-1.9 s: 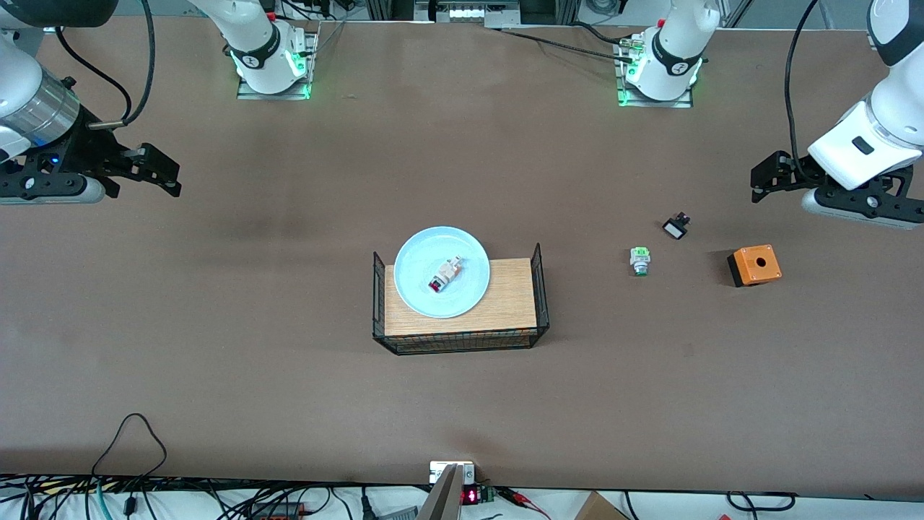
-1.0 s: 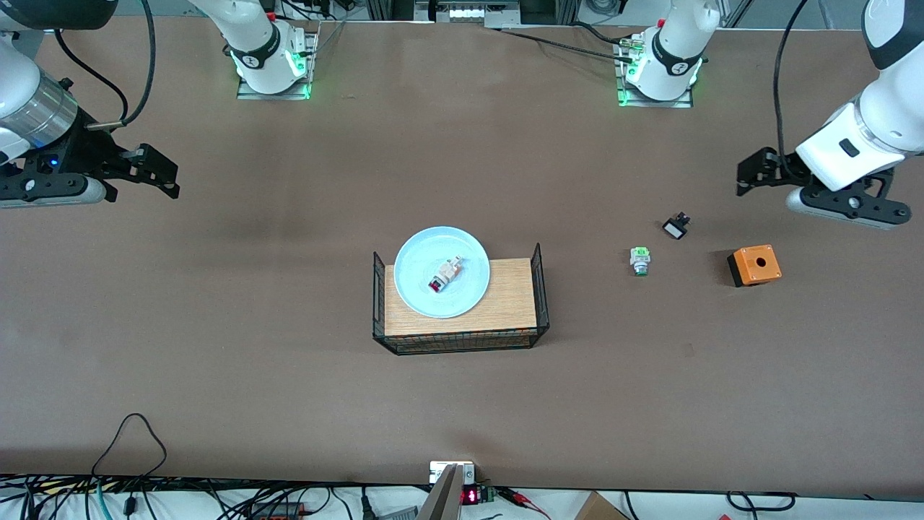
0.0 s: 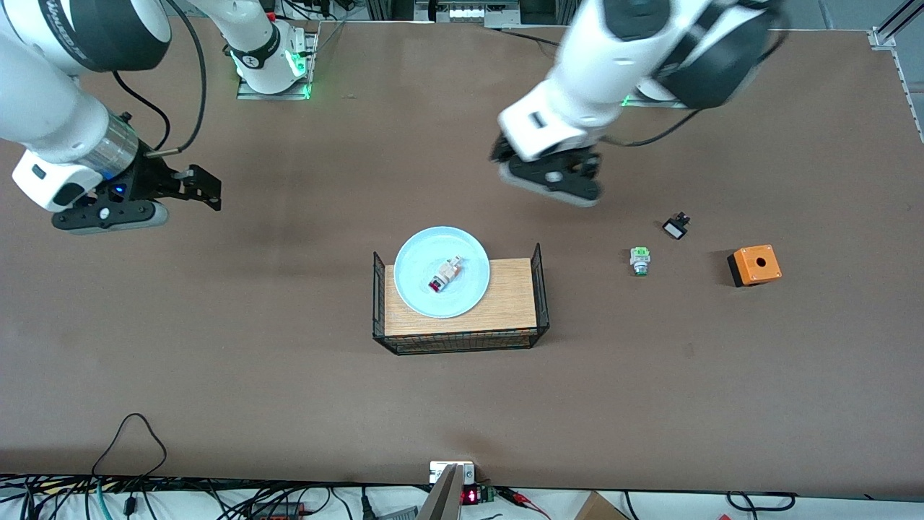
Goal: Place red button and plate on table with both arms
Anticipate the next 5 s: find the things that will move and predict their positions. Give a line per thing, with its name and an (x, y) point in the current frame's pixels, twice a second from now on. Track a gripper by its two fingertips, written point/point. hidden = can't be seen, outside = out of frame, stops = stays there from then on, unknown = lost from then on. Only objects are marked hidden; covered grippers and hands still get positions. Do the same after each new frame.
red push button with white body: (445, 274) (445, 274) (445, 274) (444, 274) (442, 274) (504, 283) (579, 299) hidden hidden hidden hidden
robot's left gripper: (507, 172)/(559, 189) (443, 229)/(489, 247) (429, 238)/(469, 258) (427, 252)/(464, 273) (438, 265)/(451, 272) (475, 248)/(492, 254) (604, 296)/(623, 297) (677, 305)/(695, 309) (689, 306)/(704, 311) (681, 316)/(694, 323) (678, 308)/(704, 321)
robot's right gripper: (162, 211)/(215, 206) (177, 224)/(228, 218) (194, 230)/(244, 223) (227, 231)/(274, 208) (257, 233)/(299, 199) (289, 230)/(328, 193) (369, 229)/(398, 190) (415, 240)/(435, 204) (435, 249)/(452, 215) (446, 248)/(456, 223) (449, 243)/(454, 231)

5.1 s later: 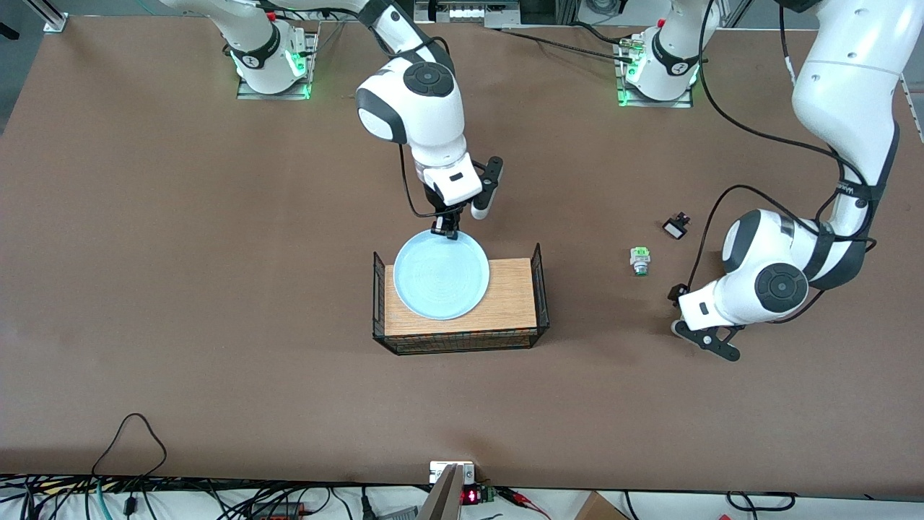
light blue plate: (440, 273) (448, 263) (428, 241) (340, 236) (251, 261) (238, 275) (246, 284) (256, 283) stops
robot's left gripper: (676, 303)/(709, 320) (678, 284)/(722, 307) (707, 263)/(761, 287) (724, 250)/(784, 266) (720, 246)/(780, 259) (724, 236)/(783, 244) (745, 223)/(802, 226) (738, 220)/(796, 223) stops
robot's right gripper: (452, 239)/(454, 235) (460, 227)/(461, 226) (456, 198)/(456, 197) (368, 193)/(369, 192) (284, 223)/(285, 222) (263, 244)/(264, 243) (275, 255)/(275, 255) (279, 259)/(285, 253) (247, 271)/(276, 246) (205, 260)/(245, 237) (162, 232)/(211, 220)

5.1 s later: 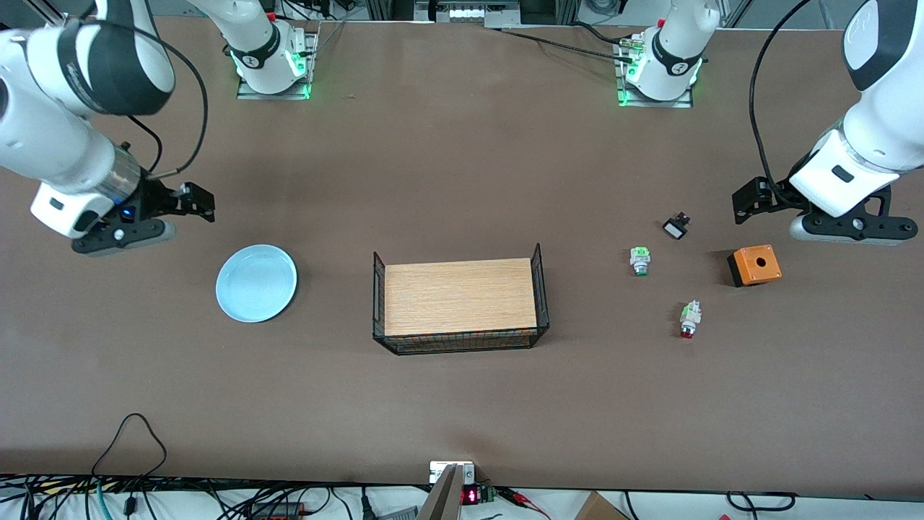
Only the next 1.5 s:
robot's right gripper: (159, 228)/(209, 218) (131, 206)/(183, 204) (112, 194)/(165, 193) (109, 191)/(163, 190)

